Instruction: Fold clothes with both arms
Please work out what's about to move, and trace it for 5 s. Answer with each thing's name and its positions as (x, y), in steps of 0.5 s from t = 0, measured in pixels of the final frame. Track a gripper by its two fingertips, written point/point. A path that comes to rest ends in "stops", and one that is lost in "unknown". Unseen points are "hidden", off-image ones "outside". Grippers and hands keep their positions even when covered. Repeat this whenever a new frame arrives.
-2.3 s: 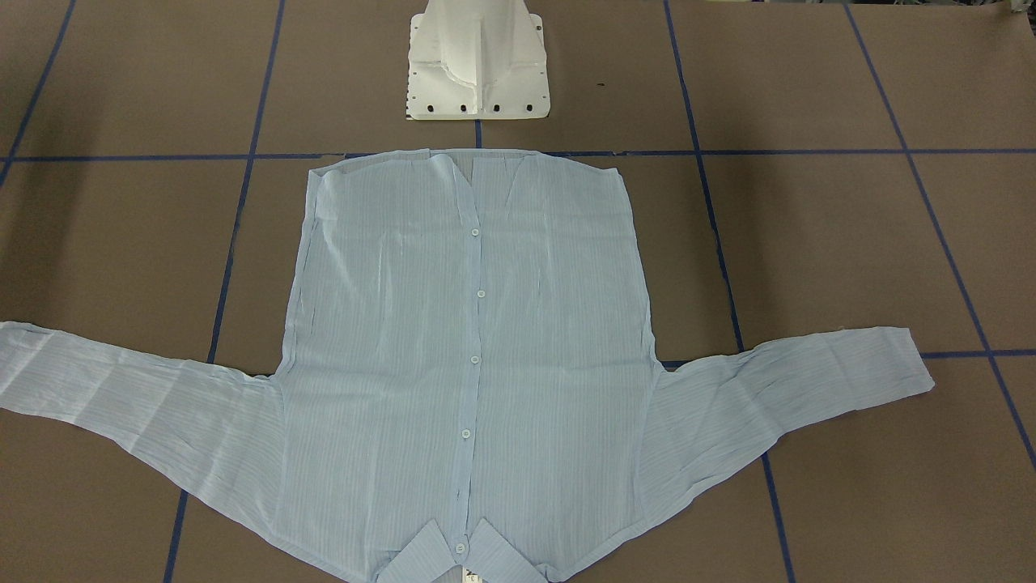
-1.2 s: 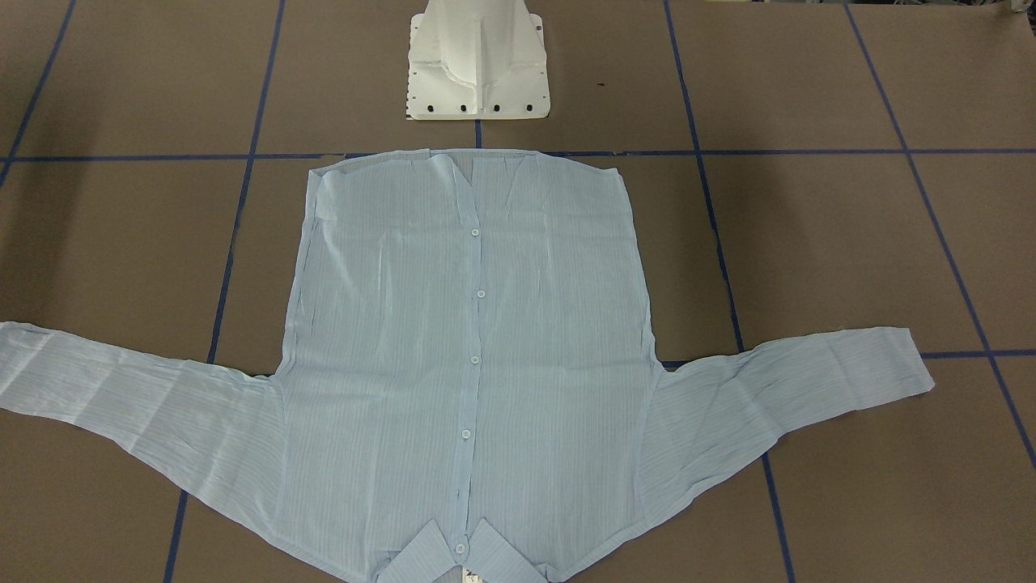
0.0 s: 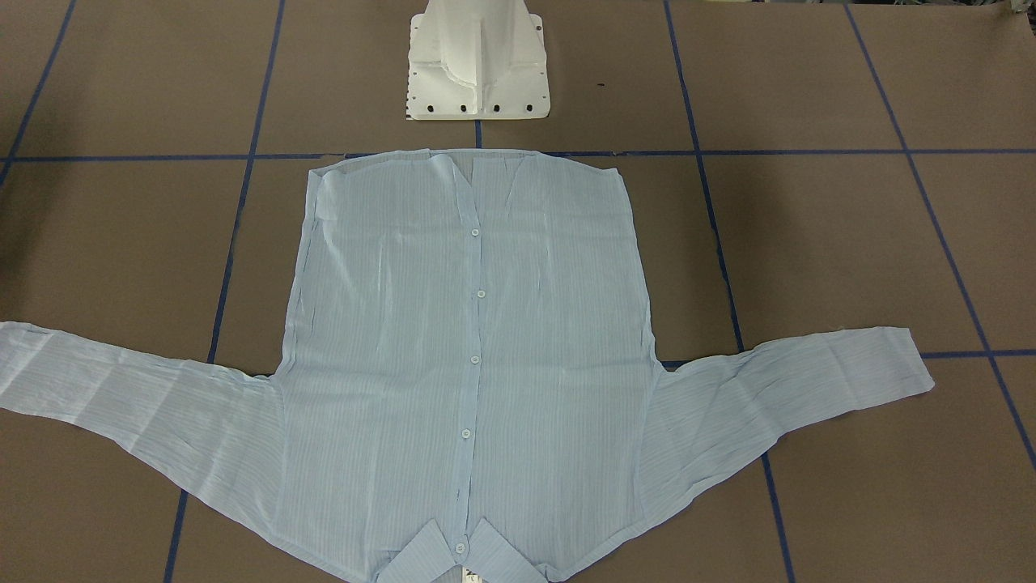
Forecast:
light blue button-up shirt: (466, 382) (466, 382) (466, 382) (466, 382) (466, 382) (466, 382) (466, 382) (466, 382) (467, 382) (472, 382) (491, 379)
robot's right gripper: outside outside (6, 332)/outside (12, 332)/outside (7, 336)/outside (7, 341)/outside (5, 344)/outside (6, 345)/(4, 345) (31, 339)/(30, 339) (125, 344)/(124, 345) (297, 367)/(296, 367)

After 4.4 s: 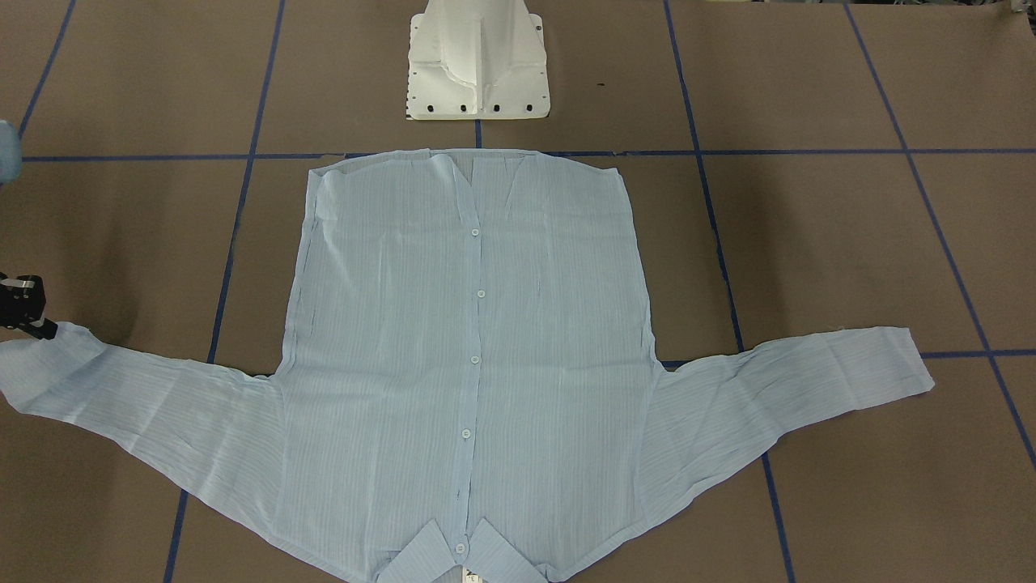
light blue button-up shirt: (468, 382) (487, 380) (506, 377) (515, 376) stops
robot's left gripper: outside outside outside outside outside outside outside (1031, 318)/(977, 315) (943, 321)/(896, 327) (931, 327)/(891, 334) (925, 328)/(893, 335)
robot's right gripper: (90, 341)/(89, 341) (258, 358)/(257, 359) (422, 391)/(421, 392) (512, 394)/(511, 394) (546, 394)/(545, 394) (592, 382)/(578, 388) (615, 368)/(562, 386) (548, 367)/(481, 375) (441, 363)/(369, 371) (350, 346)/(277, 358) (332, 337)/(259, 350)

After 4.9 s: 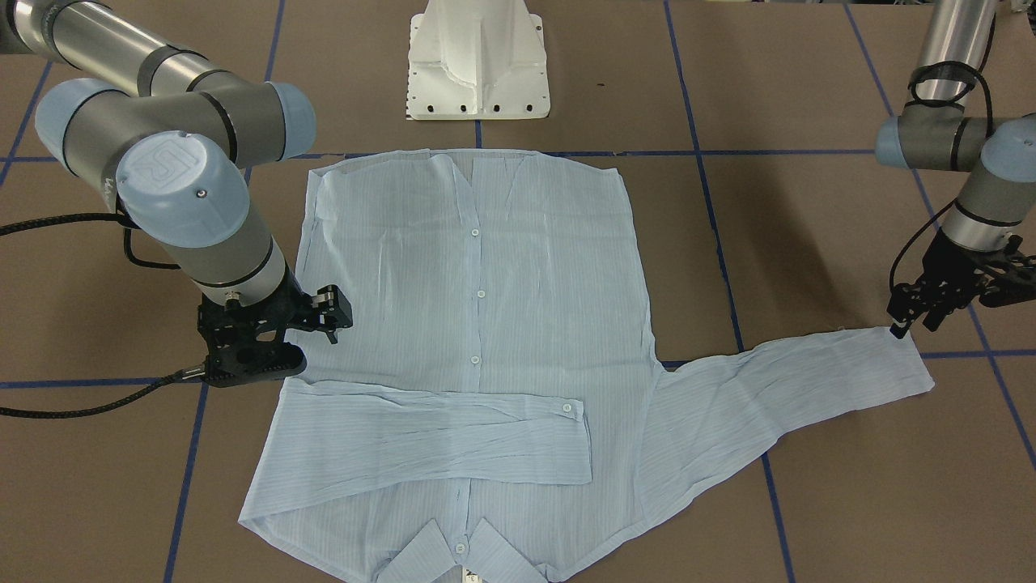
light blue button-up shirt: (516, 376) (516, 376) (516, 376) (516, 376) (515, 376) (510, 376) (494, 374) (480, 373) (467, 371) stops
robot's left gripper: (927, 328)/(893, 335) (917, 328)/(889, 334) (909, 331)/(894, 334) (899, 333)/(899, 333) (886, 331)/(886, 331) (845, 333)/(844, 333) (718, 340)/(718, 340) (569, 334)/(569, 335) (495, 333)/(495, 334) (475, 372)/(475, 372) (464, 386)/(464, 387)
robot's right gripper: (332, 338)/(260, 350) (331, 337)/(258, 349) (330, 336)/(258, 348) (329, 336)/(256, 348) (314, 332)/(242, 343) (256, 329)/(182, 342) (184, 328)/(110, 344) (153, 322)/(83, 341) stops

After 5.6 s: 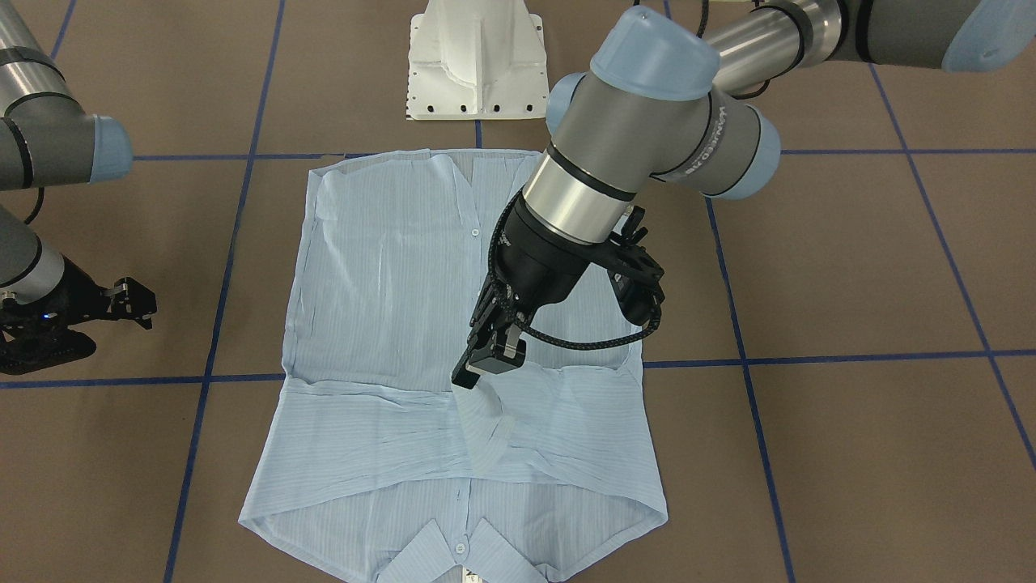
robot's left gripper: (463, 385)/(463, 385) (433, 374)/(433, 375) (369, 338)/(366, 342) (383, 307)/(345, 325) (407, 321)/(362, 339) (424, 362)/(376, 379) (412, 378)/(361, 392) (397, 376)/(344, 388) (404, 383)/(351, 396) (413, 388)/(361, 402) (406, 385)/(353, 397)

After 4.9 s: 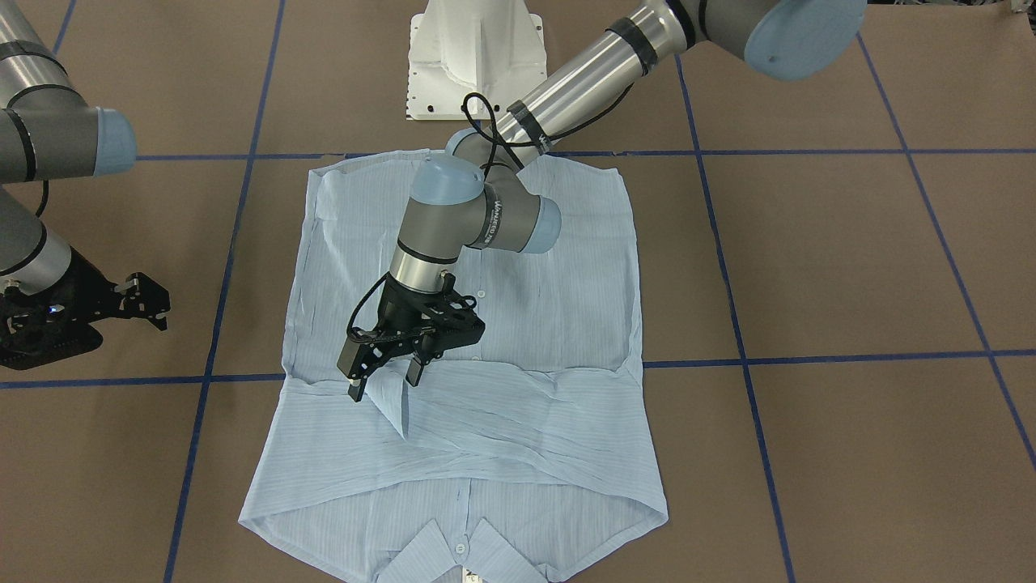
robot's left gripper: (408, 386)/(356, 399) (393, 382)/(340, 392) (345, 371)/(287, 373) (372, 363)/(310, 361) (519, 288)/(463, 282) (623, 234)/(572, 226) (640, 224)/(590, 215) (637, 223)/(587, 214) (635, 225)/(585, 216) (637, 222)/(587, 213) (654, 204)/(607, 200)
robot's right gripper: (163, 326)/(94, 346) (163, 326)/(94, 346) (164, 326)/(95, 346) (181, 323)/(110, 343) (266, 316)/(198, 333) (365, 344)/(299, 360) (409, 393)/(344, 408) (393, 401)/(331, 415) (350, 418)/(285, 436) (300, 360)/(234, 381) (292, 237)/(231, 247)

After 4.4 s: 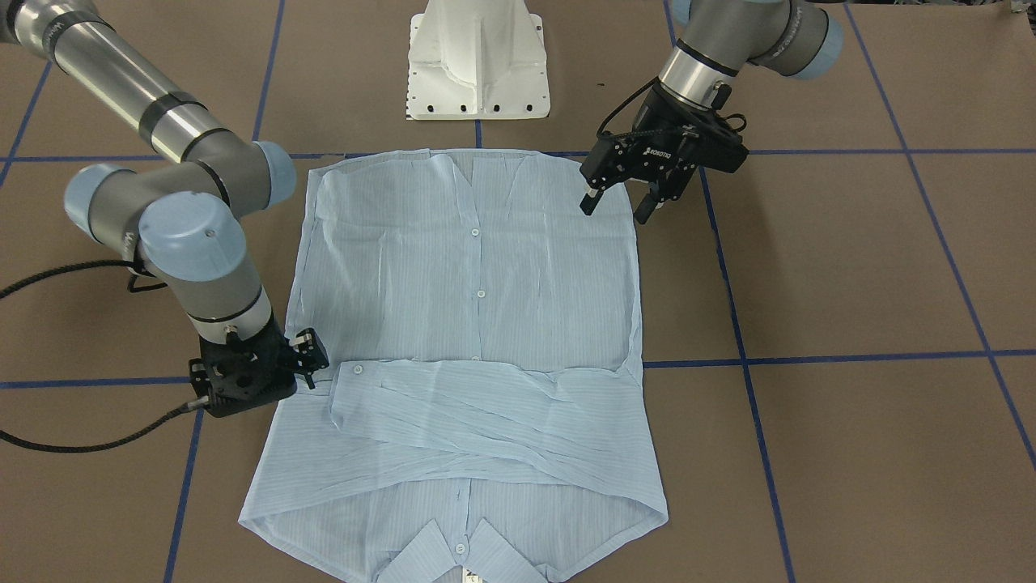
robot's left gripper: (636, 223)/(586, 215) (649, 212)/(601, 207) (668, 175)/(621, 171) (669, 167)/(623, 162) (669, 168)/(623, 164) (670, 171)/(624, 167) (671, 173)/(625, 170) (669, 173)/(623, 170) (669, 174)/(623, 171) (666, 178)/(621, 175) (658, 183)/(613, 180)
robot's right gripper: (311, 388)/(245, 408) (286, 265)/(223, 278) (327, 178)/(272, 181) (326, 170)/(276, 173) (331, 172)/(284, 175) (329, 179)/(283, 181) (338, 185)/(297, 185) (336, 188)/(297, 188) (330, 190)/(300, 189) (317, 189)/(316, 189) (320, 184)/(319, 184)

